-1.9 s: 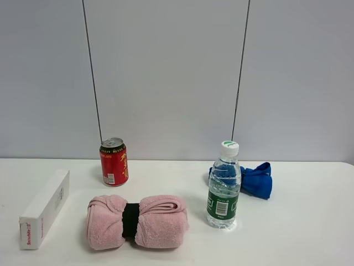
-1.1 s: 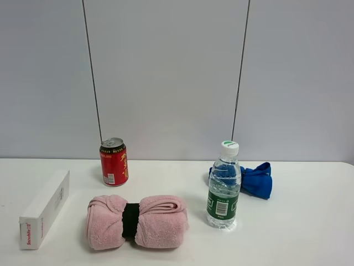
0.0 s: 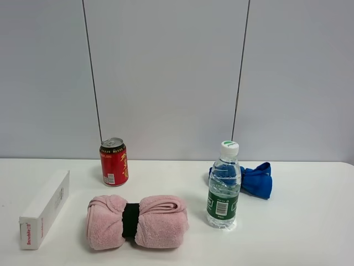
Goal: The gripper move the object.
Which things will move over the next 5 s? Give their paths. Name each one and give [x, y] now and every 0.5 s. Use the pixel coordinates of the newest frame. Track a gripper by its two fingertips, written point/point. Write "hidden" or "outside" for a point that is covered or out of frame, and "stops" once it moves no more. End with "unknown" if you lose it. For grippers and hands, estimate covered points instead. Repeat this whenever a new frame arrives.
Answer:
clear water bottle with green label: [224, 187] [224, 187] [224, 187] [224, 187] [224, 187] [224, 187] [224, 187] [224, 187] [225, 187] [225, 179] [222, 138]
black robot gripper: outside outside outside outside [230, 211]/[254, 192] [211, 210]/[236, 191] [206, 193]/[232, 176] [207, 188]/[232, 172] [209, 186]/[231, 172] [210, 178]/[229, 166] [206, 137]/[226, 127]

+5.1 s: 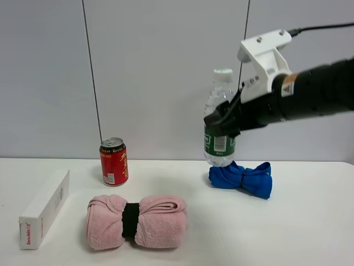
clear water bottle with green label: [221, 120] [185, 89] [160, 114] [149, 143] [149, 150] [151, 151] stops
black robot gripper: [205, 119]/[225, 110] [168, 85]/[190, 80] [145, 110]/[166, 105] [135, 140]/[155, 135] [135, 147]/[155, 141] [134, 148]/[158, 140] [133, 147]/[160, 138] [139, 110]/[162, 97] [176, 9]/[195, 0] outside outside

